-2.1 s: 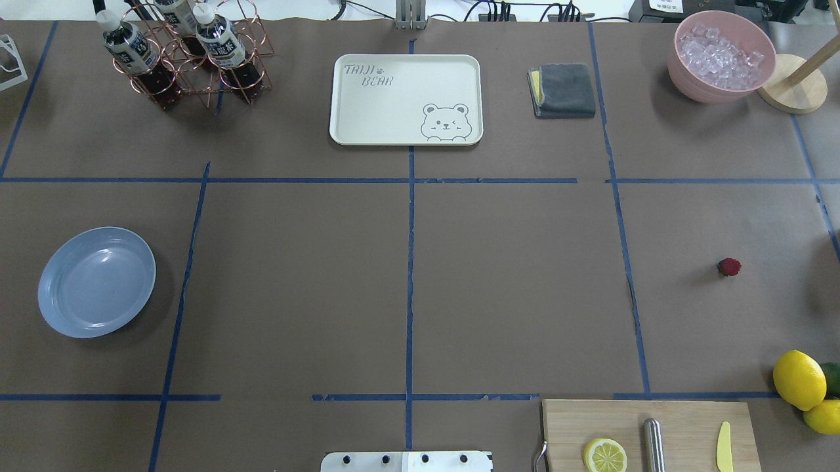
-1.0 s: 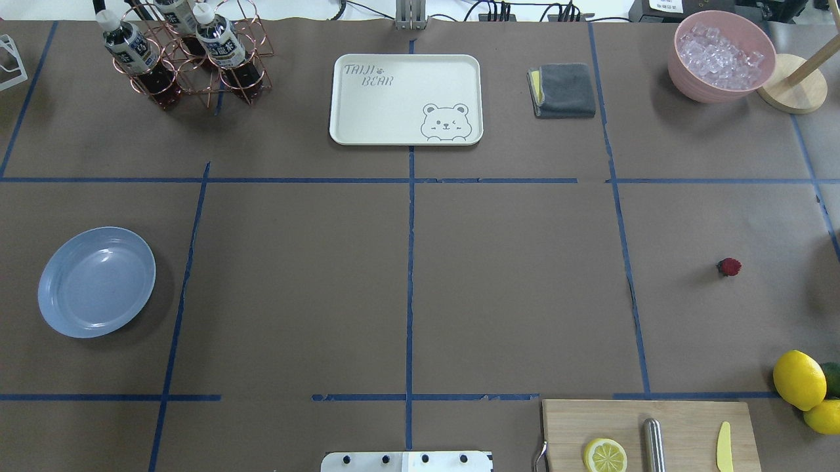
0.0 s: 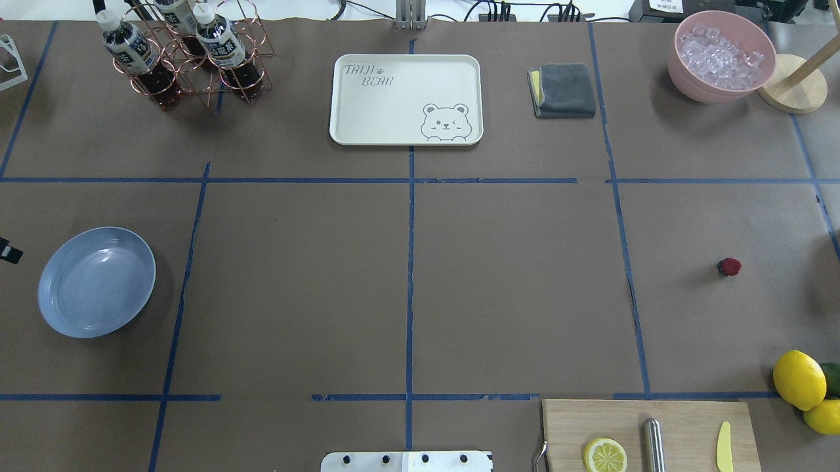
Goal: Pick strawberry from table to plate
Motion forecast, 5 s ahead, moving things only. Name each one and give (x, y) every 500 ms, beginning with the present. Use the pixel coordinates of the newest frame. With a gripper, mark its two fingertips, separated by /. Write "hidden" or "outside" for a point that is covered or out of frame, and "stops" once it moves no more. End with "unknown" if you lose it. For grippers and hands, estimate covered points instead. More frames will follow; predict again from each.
blue plate: (97, 282) (97, 282) (101, 282) (105, 283) (176, 274) (302, 260) (385, 275) (409, 274) (414, 277) stops
robot's left gripper: outside/(15, 257) (22, 269)/(62, 276) (35, 278)/(68, 284) (59, 278)/(67, 279) (108, 259)/(110, 260) (252, 252)/(253, 252) (335, 270)/(337, 270) (352, 272)/(354, 272) (359, 276)/(361, 276) (348, 275)/(367, 275) (320, 250)/(357, 248)

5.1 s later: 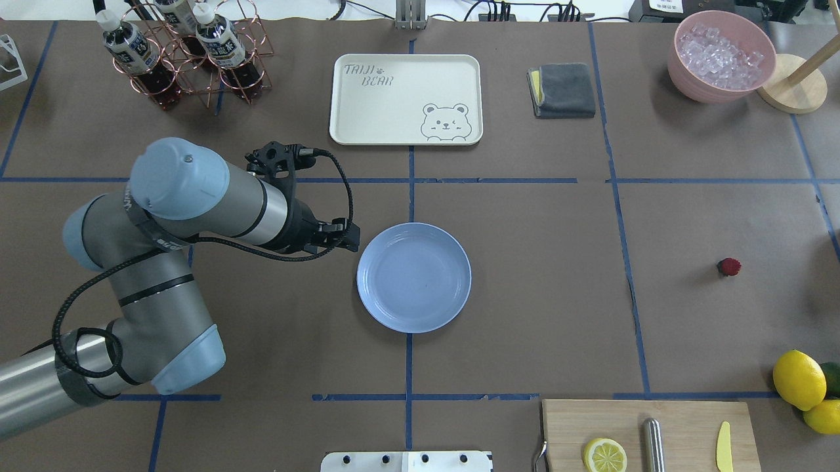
red strawberry: (728, 267) (728, 267) (728, 267) (728, 267) (728, 267) (717, 262) (658, 240) (514, 232) (432, 240) (410, 254) (413, 269)
robot's left gripper: (318, 248)/(356, 246) (303, 235)/(345, 232) (304, 235)/(347, 232) (302, 234)/(345, 230) (297, 231)/(341, 228) (295, 231)/(340, 227) (276, 239)/(321, 235) (257, 235)/(303, 229) stops
robot's right gripper: outside (765, 222)/(811, 222) (723, 238)/(766, 238) (710, 261)/(752, 259) (710, 267)/(748, 265) (714, 266)/(729, 265) (642, 237)/(657, 239) (502, 229)/(517, 234) (414, 237)/(430, 242) (398, 254)/(415, 259) (403, 269)/(420, 273)

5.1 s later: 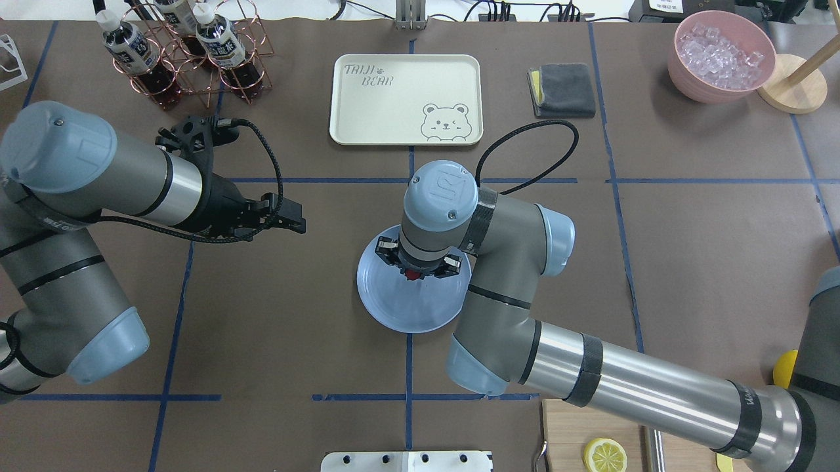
robot's left gripper: (254, 234)/(302, 227) (254, 234)/(302, 227) (254, 234)/(302, 227) (251, 232)/(299, 225) (206, 215)/(253, 214) (45, 156)/(96, 172) outside outside outside outside outside
robot's right gripper: (404, 269)/(421, 273) (408, 271)/(424, 275) (401, 270)/(428, 277) (399, 252)/(447, 265) (520, 209)/(572, 222) (739, 182)/(792, 184) outside outside outside outside outside

